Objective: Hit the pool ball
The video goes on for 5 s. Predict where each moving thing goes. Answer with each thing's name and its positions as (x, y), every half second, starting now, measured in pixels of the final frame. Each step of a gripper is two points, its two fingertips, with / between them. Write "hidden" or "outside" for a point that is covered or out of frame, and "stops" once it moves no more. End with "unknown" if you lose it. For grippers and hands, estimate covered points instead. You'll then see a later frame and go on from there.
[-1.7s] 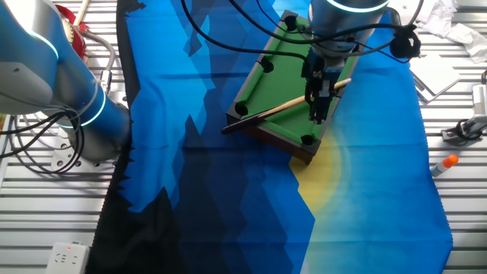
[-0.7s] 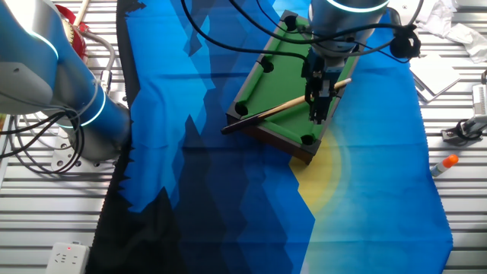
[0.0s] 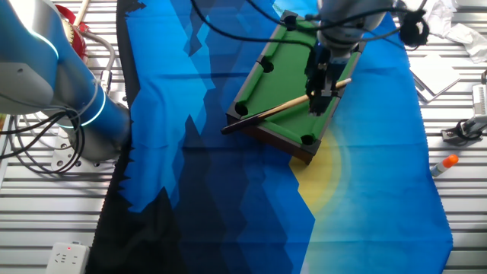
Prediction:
gripper: (310, 87)/(312, 114) (309, 98)/(310, 107) (310, 102)/(310, 102) stops

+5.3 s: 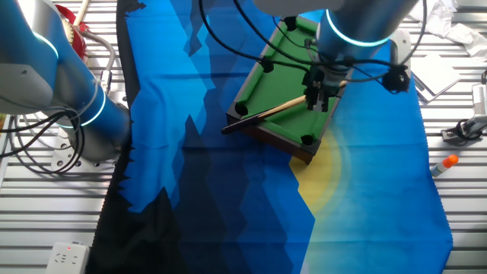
gripper: (308, 103)/(308, 103) (309, 102)/(309, 102) (309, 102)/(309, 102) (309, 98)/(310, 105) (308, 93)/(311, 110) (309, 101)/(310, 108) stops

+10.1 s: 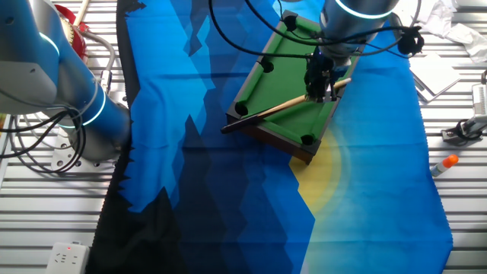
wooden pool cue with black handle: (286, 105) (286, 105) (286, 105) (286, 105) (285, 105) (285, 98) (287, 86) (293, 82) (294, 81) stops
gripper: (309, 101)/(309, 101) (308, 91)/(310, 97) (301, 86)/(305, 99) (298, 90)/(301, 103) (299, 97)/(301, 107) (298, 96)/(299, 100) (301, 84)/(302, 88) (307, 78)/(309, 82) stops

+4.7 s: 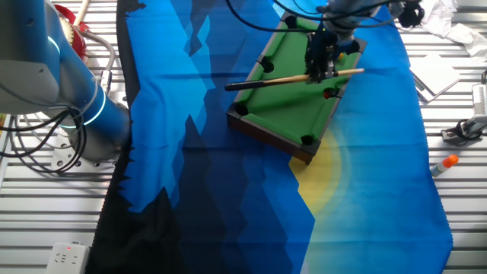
wooden pool cue with black handle: (294, 79) (291, 76) (289, 73) (290, 71) (289, 70) (289, 70) (287, 68) (284, 66) (283, 65) (280, 66) (277, 67)
gripper: (307, 80)/(308, 83) (308, 74)/(309, 78) (302, 74)/(303, 78) (305, 72)/(306, 76) (304, 72)/(305, 76) (304, 72)/(305, 76) (305, 72)/(306, 76) (302, 71)/(303, 75) (294, 58)/(296, 62) (292, 60)/(293, 64) (289, 67)/(290, 71)

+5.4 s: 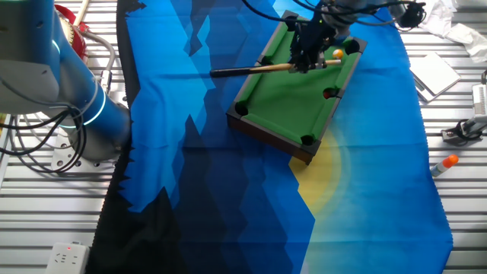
wooden pool cue with black handle: (275, 68) (276, 70) (277, 71) (278, 71) (284, 68) (299, 61) (314, 55) (325, 87) stops
gripper: (290, 69)/(291, 73) (289, 69)/(291, 73) (288, 69)/(290, 73) (283, 70)/(285, 74) (295, 67)/(297, 71) (326, 59)/(328, 63) (328, 56)/(329, 60) (327, 50)/(330, 59) (327, 46)/(333, 59) stops

